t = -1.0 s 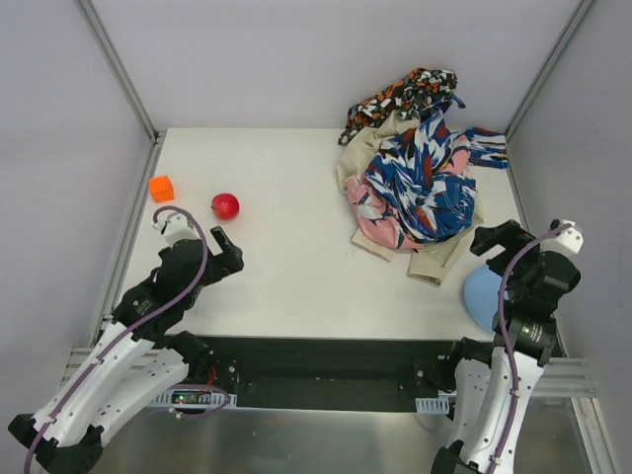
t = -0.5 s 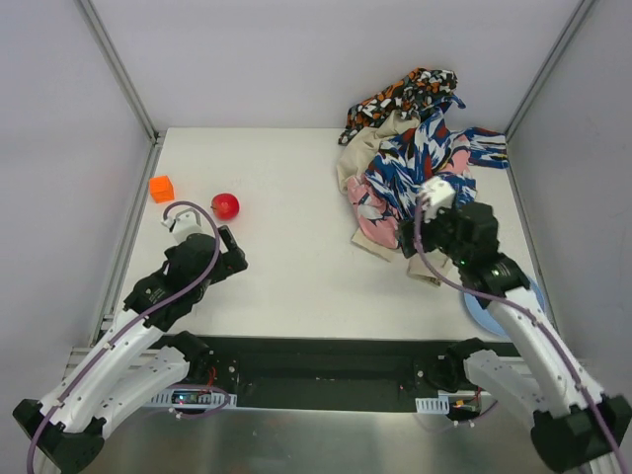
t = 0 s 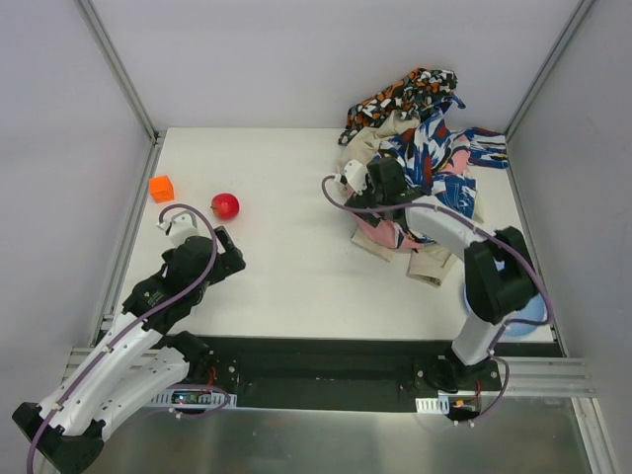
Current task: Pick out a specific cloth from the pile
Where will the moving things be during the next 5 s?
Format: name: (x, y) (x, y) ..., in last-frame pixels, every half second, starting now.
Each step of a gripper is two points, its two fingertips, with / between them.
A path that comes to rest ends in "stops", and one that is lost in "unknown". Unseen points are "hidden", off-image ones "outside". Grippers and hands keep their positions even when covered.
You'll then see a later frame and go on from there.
beige garment with black panel: (407, 198) (406, 196) (405, 194) (386, 206) (381, 207) (378, 208) (378, 208) (381, 201) (388, 186) (414, 188) (426, 195)
blue, white and red patterned cloth: (434, 173) (437, 167) (439, 162) (438, 150) (446, 157) (446, 166) (457, 156) (458, 156) (466, 158) (493, 164) (499, 175)
pink patterned cloth: (403, 205) (408, 202) (413, 198) (404, 172) (411, 149) (407, 140) (420, 123) (422, 125) (437, 121) (477, 117) (481, 186)
orange, black and white camouflage cloth: (403, 101) (403, 100) (403, 100) (409, 98) (404, 100) (398, 105) (409, 100) (411, 100) (422, 98) (423, 97) (415, 106)
left gripper: (220, 228)/(197, 240) (216, 227)/(194, 240) (212, 226)/(191, 240) (219, 225)/(198, 237) (234, 218)/(211, 229) (233, 216)/(210, 227) (225, 223)/(203, 235) (225, 225)/(203, 237) (229, 225)/(207, 236) (242, 217)/(219, 227) (266, 195)/(244, 203)
right gripper: (357, 202)/(373, 223) (363, 199)/(376, 216) (369, 196)/(379, 209) (383, 160)/(390, 166) (413, 132)/(420, 135) (417, 124)/(425, 127) (331, 170)/(358, 189) (331, 219)/(359, 226) (360, 186)/(369, 192) (414, 128)/(421, 132) (474, 150)/(479, 153)

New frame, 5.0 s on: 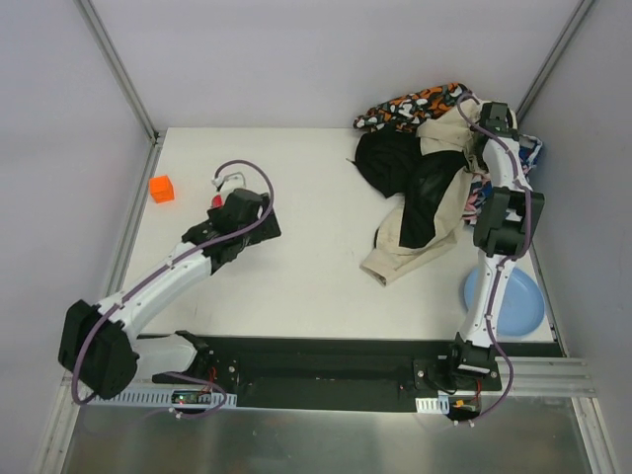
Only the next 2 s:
black cloth: (387, 161) (375, 161) (352, 162) (316, 186) (270, 226)
beige garment with black panel: (427, 196) (409, 196) (378, 197) stops
blue, white and red patterned cloth: (499, 176) (483, 185) (452, 192) (442, 197) (440, 202)
pink patterned cloth: (481, 188) (459, 197) (424, 200) (414, 201) (413, 201)
orange, black and white camouflage cloth: (415, 107) (402, 109) (375, 110) (365, 112) (360, 114)
left gripper: (267, 195)/(245, 202) (326, 144)/(307, 147) (343, 153)/(334, 151) (306, 180)/(300, 176) (240, 216)/(234, 213)
right gripper: (475, 150)/(481, 154) (459, 158)/(465, 162) (426, 163)/(433, 168) (415, 168)/(427, 170) (410, 173)/(431, 170)

